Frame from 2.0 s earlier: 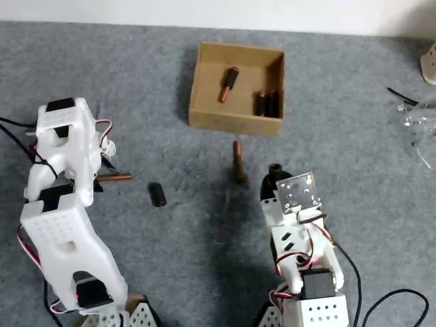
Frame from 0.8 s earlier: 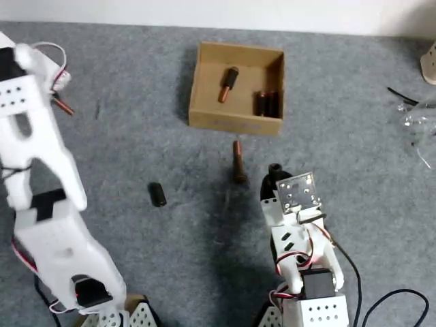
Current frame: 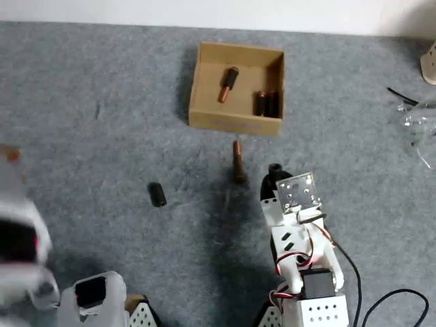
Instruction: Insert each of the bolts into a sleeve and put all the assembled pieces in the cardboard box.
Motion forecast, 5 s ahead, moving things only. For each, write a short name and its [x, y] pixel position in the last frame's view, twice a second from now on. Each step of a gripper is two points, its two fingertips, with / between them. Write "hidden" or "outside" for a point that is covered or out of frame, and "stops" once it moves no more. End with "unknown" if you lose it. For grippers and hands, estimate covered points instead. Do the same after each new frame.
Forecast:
copper bolt: [4, 151] [21, 182] [56, 175] [96, 160] [136, 144] [149, 133] [168, 143] [180, 157] [184, 161] [188, 165] [189, 165]
black sleeve: [275, 176] [275, 176] [258, 180] [238, 185] [217, 190] [204, 191] [207, 189] [208, 189] [210, 188] [213, 187] [214, 187]
left gripper: [8, 163]/[15, 157] [28, 186]/[36, 178] [62, 178]/[70, 170] [99, 161]/[108, 155] [136, 145]/[146, 141] [148, 134]/[157, 129] [167, 144]/[177, 140] [178, 157]/[188, 155] [182, 161]/[192, 159] [185, 165]/[195, 163] [186, 164]/[196, 163]
right gripper: [268, 176]/[283, 172] [268, 176]/[283, 172] [251, 180]/[265, 175] [229, 186]/[243, 178] [208, 192]/[221, 182] [195, 194]/[209, 183] [198, 191]/[212, 181] [199, 191]/[213, 180] [201, 190]/[215, 179] [203, 190]/[218, 177] [204, 189]/[219, 178]

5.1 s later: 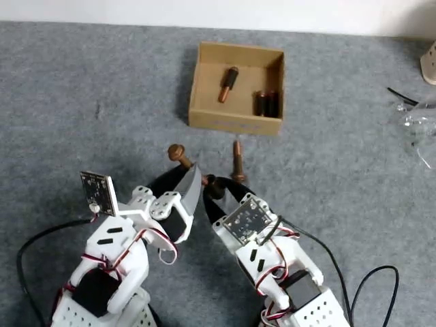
copper bolt: [189, 165] [201, 172] [201, 178] [207, 184] [221, 187] [231, 180] [243, 174] [250, 155] [254, 133] [258, 115] [259, 113]
black sleeve: [214, 187] [213, 187] [211, 190] [212, 190] [219, 186] [230, 179] [243, 173] [250, 155] [254, 134] [258, 117] hidden
left gripper: [186, 164]/[196, 163] [196, 170]/[206, 168] [196, 175]/[206, 174] [193, 178]/[221, 182] [176, 175]/[217, 183] [142, 160]/[153, 160] [136, 168]/[141, 169] stops
right gripper: [204, 189]/[219, 178] [204, 190]/[217, 178] [202, 193]/[215, 180] [202, 192]/[217, 180] [209, 188]/[224, 176] [220, 180]/[237, 170] [232, 175]/[250, 164] [239, 158]/[257, 148] [245, 138]/[262, 130] [250, 121]/[266, 114] [252, 115]/[267, 110]

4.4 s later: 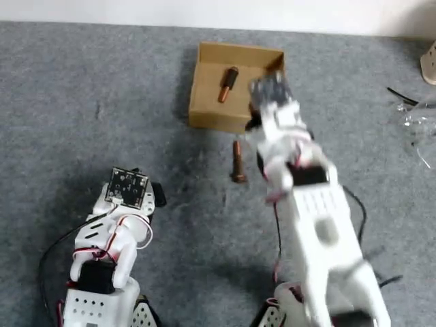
copper bolt: [258, 116] [259, 113] [261, 111] [262, 109] hidden hidden hidden hidden [258, 106] stops
black sleeve: [258, 117] hidden hidden hidden hidden hidden hidden hidden [258, 106] stops
left gripper: [136, 169]/[140, 171] [135, 168]/[140, 170] [135, 166]/[139, 168] [133, 165]/[138, 167] [131, 165]/[136, 167] [129, 164]/[134, 166] [114, 167]/[119, 168] [92, 172]/[97, 173] [73, 176]/[79, 177] stops
right gripper: [250, 122]/[266, 114] [252, 116]/[267, 111] [253, 110]/[268, 107] [254, 106]/[269, 104] [254, 105]/[270, 103] [254, 104]/[271, 101] [227, 126]/[246, 122] [184, 164]/[203, 156] [149, 194]/[168, 185] [147, 197]/[168, 190] [153, 194]/[168, 189]

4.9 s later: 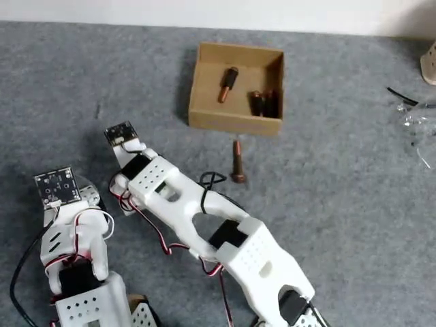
black sleeve: hidden hidden hidden [196, 165] hidden hidden [285, 209] [285, 204] [285, 204] [290, 200] [294, 197]
left gripper: [72, 174]/[78, 175] [72, 174]/[78, 175] [72, 174]/[78, 175] [73, 174]/[78, 175] [75, 174]/[81, 175] [92, 164]/[97, 166] [104, 159]/[110, 161] [113, 166]/[119, 168] [174, 168]/[181, 169] [205, 165]/[217, 165] [230, 162]/[247, 162]
right gripper: [150, 196]/[166, 191] [164, 185]/[179, 180] [178, 173]/[193, 169] [200, 167]/[215, 163] [259, 180]/[274, 178] [287, 206]/[302, 206] [277, 205]/[294, 204] [277, 200]/[294, 198] [277, 200]/[294, 198] [283, 195]/[299, 194] [287, 192]/[302, 191]

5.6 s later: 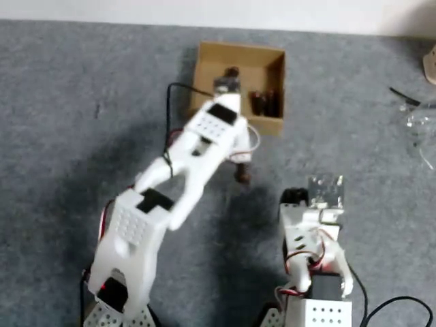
copper bolt: [240, 163] [239, 162] [227, 166] [233, 180] [211, 206] [145, 213] [135, 196] [136, 166] [131, 169] [129, 173] [129, 173]
left gripper: [230, 160]/[247, 159] [230, 163]/[244, 163] [224, 162]/[233, 166] [228, 176]/[234, 183] [202, 202]/[202, 211] [127, 208]/[129, 219] [119, 193]/[121, 203] [121, 164]/[123, 173] [117, 167]/[119, 176] [106, 168]/[119, 174] [107, 172]/[133, 164]

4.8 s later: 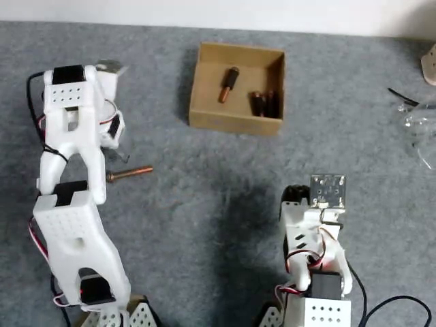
copper bolt: [129, 173] [129, 173] [129, 168] [129, 164] [129, 160] [129, 162] [129, 163] [118, 156] [93, 138] [80, 151] [86, 167]
left gripper: [99, 166]/[127, 162] [119, 181]/[142, 166] [121, 176]/[140, 162] [124, 171]/[138, 158] [126, 167]/[135, 155] [125, 167]/[132, 157] [124, 166]/[130, 158] [112, 157]/[118, 151] [86, 136]/[92, 131] [73, 147]/[80, 143] [81, 163]/[90, 158]

